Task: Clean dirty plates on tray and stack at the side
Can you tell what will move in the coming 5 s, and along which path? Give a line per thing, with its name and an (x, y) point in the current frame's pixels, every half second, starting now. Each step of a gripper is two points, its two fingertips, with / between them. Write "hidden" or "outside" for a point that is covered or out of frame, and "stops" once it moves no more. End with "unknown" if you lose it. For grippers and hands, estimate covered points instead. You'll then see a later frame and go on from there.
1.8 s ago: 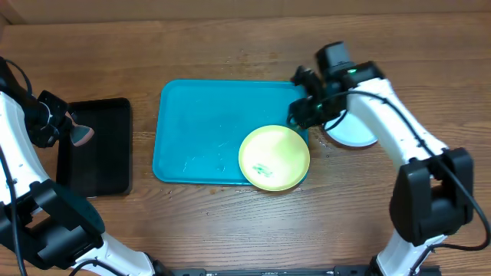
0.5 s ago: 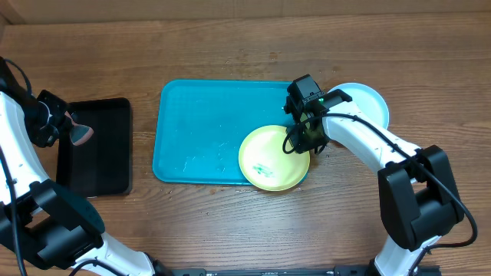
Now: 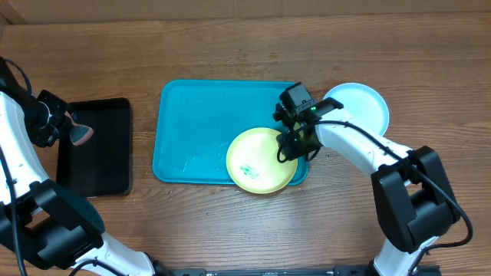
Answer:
yellow plate: (262, 160) (250, 160) (248, 160) (240, 154) (226, 142) (222, 134) stops
green and pink sponge: (78, 130) (78, 130) (78, 130) (78, 130) (78, 130) (80, 132) (85, 137) (101, 153) (104, 158) stops
robot's left gripper: (70, 126)/(70, 126) (71, 126)/(71, 125) (71, 126)/(71, 125) (71, 126)/(71, 125) (71, 126)/(71, 125) (75, 124)/(75, 124) (79, 132)/(79, 132) (94, 151)/(97, 146) (95, 161)/(105, 149) (96, 161)/(104, 150) (90, 171)/(112, 143)
robot's right gripper: (284, 153)/(293, 149) (277, 141)/(278, 140) (270, 137)/(278, 133) (266, 139)/(266, 139) (254, 120)/(254, 120) (248, 120)/(260, 118) (251, 125)/(253, 124) stops

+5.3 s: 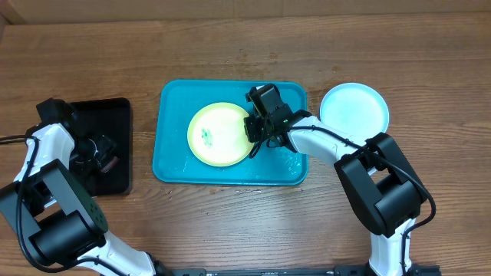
green and pink sponge: (105, 159) (106, 159) (102, 159) (100, 159) (100, 158) (100, 157) (104, 158) (105, 158) (104, 158) (106, 156) (125, 129)
robot's left gripper: (97, 170)/(112, 150) (100, 171)/(113, 154) (94, 168)/(111, 147) (90, 151)/(93, 147) (75, 155)/(98, 129) (79, 152)/(95, 136) (103, 153)/(105, 151) (100, 167)/(116, 151) (90, 164)/(113, 138) (98, 155)/(98, 154) (98, 121)/(98, 121)

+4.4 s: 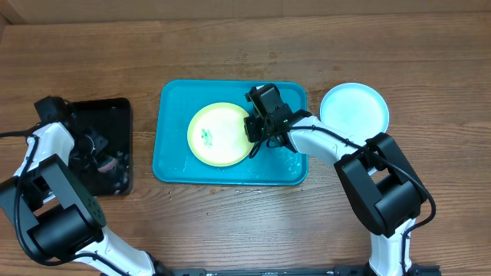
yellow plate: (222, 134) (220, 135) (219, 136) (218, 136) (218, 137) (217, 137) (214, 138) (215, 139) (216, 140) (216, 122) (216, 96)
green and pink sponge: (104, 159) (122, 133) (157, 115) (198, 127) (216, 135) (203, 139) (194, 131) (173, 124) (152, 118) (124, 130) (100, 151)
robot's left gripper: (98, 154)/(98, 153) (90, 123)/(90, 123) (166, 111)/(166, 111) (214, 120)/(214, 120) (216, 128)/(216, 128) (189, 139)/(189, 139) (211, 127)/(212, 127) (206, 141)/(206, 141) (161, 122)/(162, 122) (104, 130)/(104, 129) (93, 144)/(93, 144)
robot's right gripper: (251, 125)/(252, 125) (250, 123)/(250, 123) (248, 125)/(248, 125) (248, 125)/(248, 125) (248, 125)/(248, 125) (248, 126)/(248, 126) (246, 128)/(246, 128) (246, 128)/(246, 128) (245, 129)/(245, 129) (251, 103)/(251, 103) (236, 76)/(236, 76)

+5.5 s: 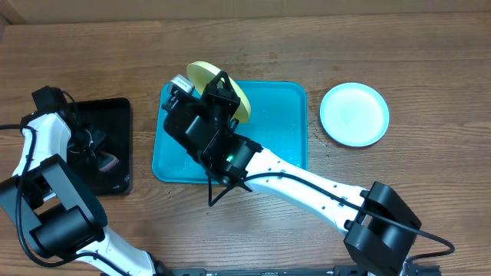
yellow plate: (219, 92) (222, 89) (264, 84) (337, 101) (354, 114) stops
robot's left gripper: (95, 152)/(99, 147) (70, 144)/(94, 117) (74, 143)/(99, 113) (79, 141)/(104, 111) (82, 139)/(107, 110) stops
robot's right gripper: (226, 77)/(226, 77) (229, 75)/(229, 75) (290, 62)/(290, 62) (398, 98)/(398, 98) (381, 111)/(401, 121) (354, 113)/(386, 125) (373, 145)/(413, 152) (375, 152)/(417, 158) (352, 153)/(393, 145) (340, 165)/(379, 150) (348, 157)/(389, 146)

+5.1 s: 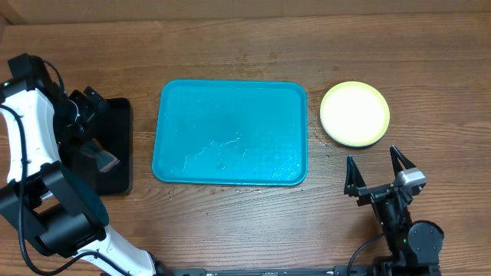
robot's left gripper: (82, 138)/(107, 109) (82, 138)/(107, 109) (82, 138)/(107, 109) (82, 138)/(107, 109) (84, 128)/(112, 101) (121, 160)/(161, 151) (135, 161)/(175, 161) (142, 162)/(183, 164) (143, 162)/(184, 165) (132, 164)/(173, 162) (132, 164)/(173, 162)

